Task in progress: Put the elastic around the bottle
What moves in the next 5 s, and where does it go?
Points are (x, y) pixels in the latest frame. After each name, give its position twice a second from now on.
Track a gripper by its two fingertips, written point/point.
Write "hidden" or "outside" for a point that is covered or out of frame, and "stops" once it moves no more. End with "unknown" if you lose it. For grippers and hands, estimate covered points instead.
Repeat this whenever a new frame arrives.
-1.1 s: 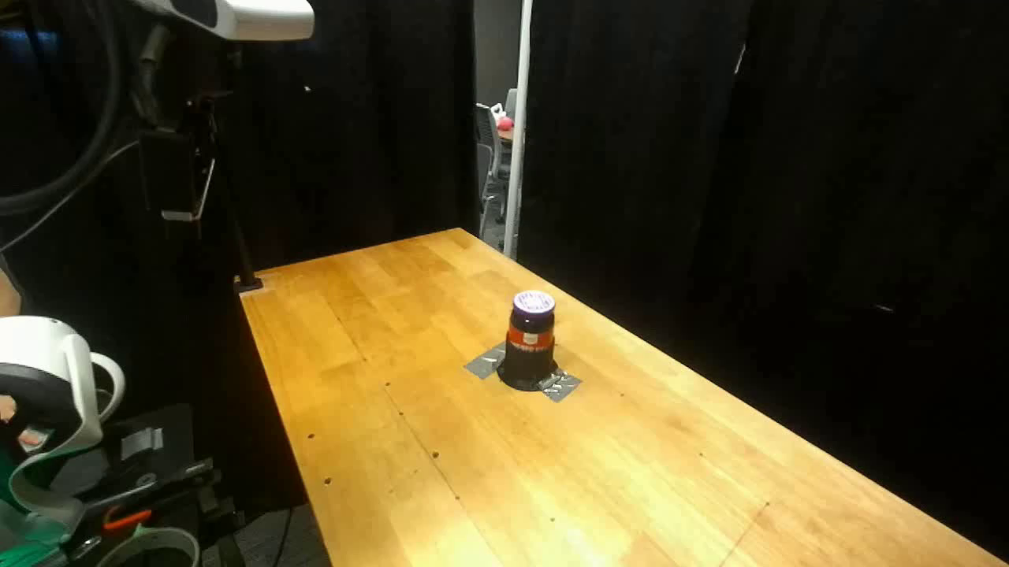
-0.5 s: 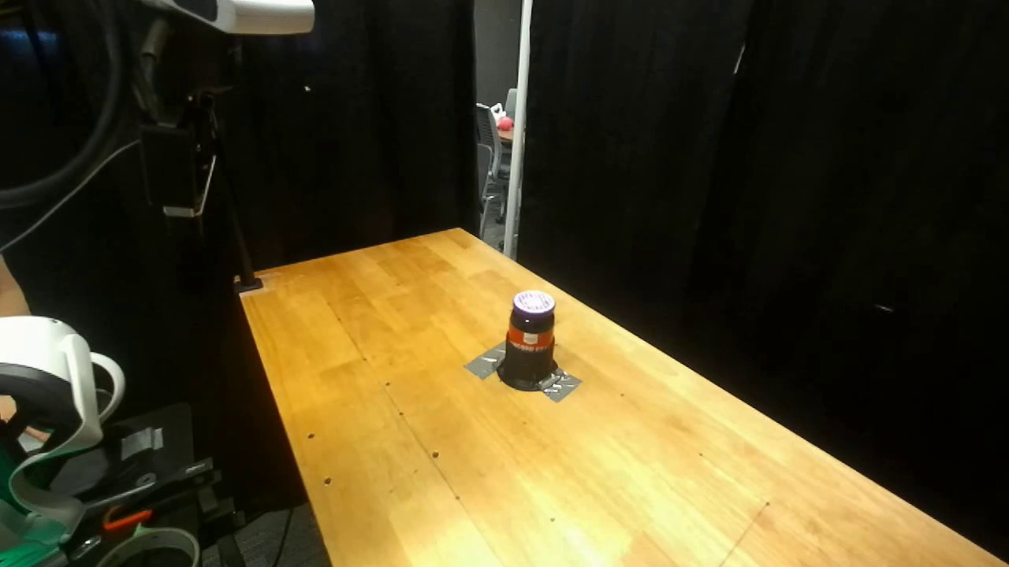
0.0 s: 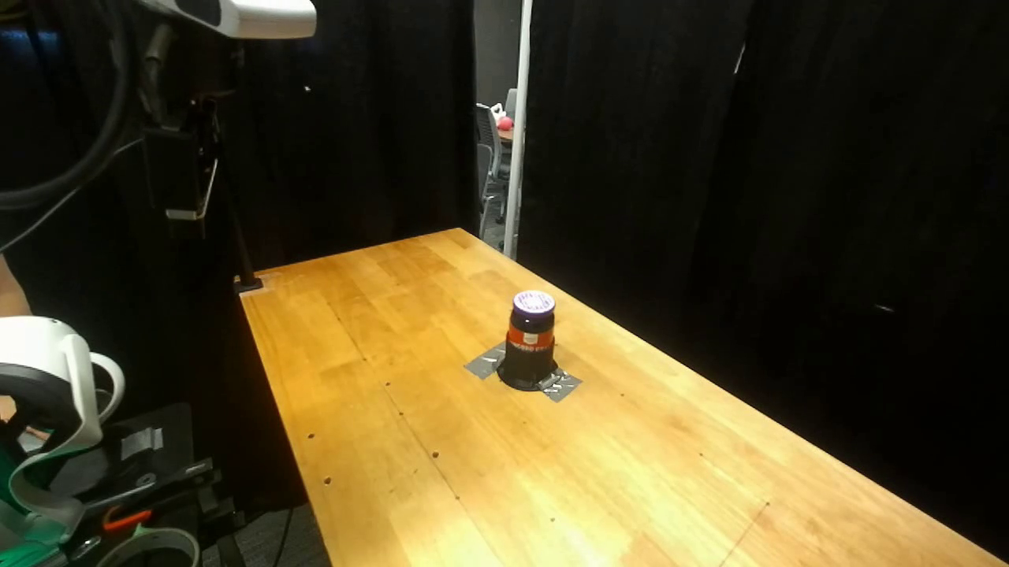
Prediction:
thin elastic band: (194, 189) (357, 196) (483, 225) (547, 258) (561, 281) (554, 300) (546, 308) (540, 312) (533, 311) (522, 317) (523, 317)
gripper: (194, 235)/(207, 181) (360, 224)/(345, 187) (504, 254)/(475, 226) (561, 287)/(531, 260) (575, 309)/(545, 281) (567, 327)/(541, 296) (557, 334)/(534, 302) (549, 341)/(527, 309) (539, 341)/(517, 308) (521, 354)/(499, 318) (513, 358)/(497, 331)

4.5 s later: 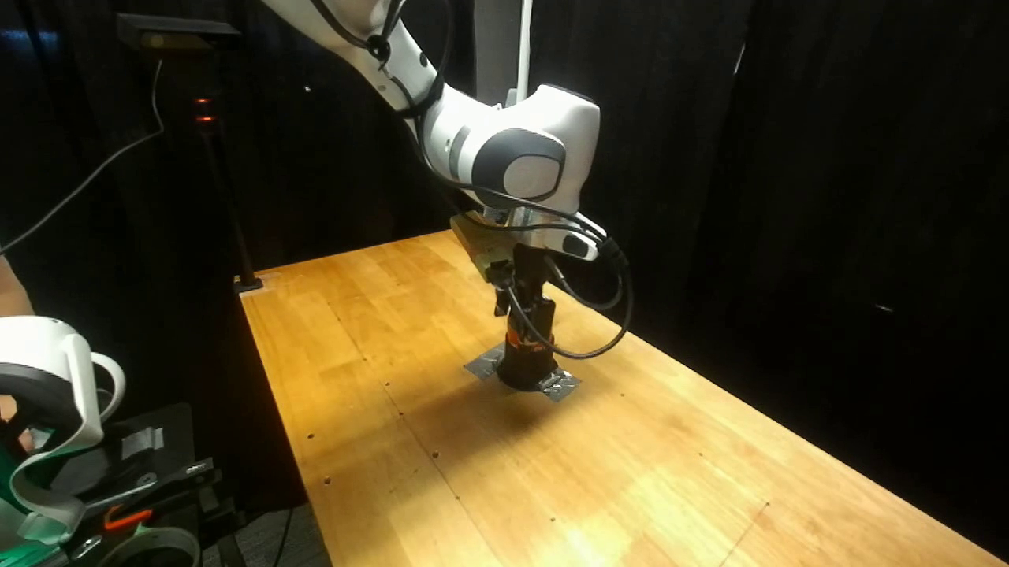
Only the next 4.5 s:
gripper: (522, 353)/(500, 317) (514, 358)/(497, 330) (502, 349)/(498, 343) (497, 341)/(496, 339) (493, 333)/(492, 332) (493, 327)/(492, 325) (493, 320)/(491, 318) (493, 314)/(492, 312) (492, 312)/(490, 309) (493, 320)/(481, 302)

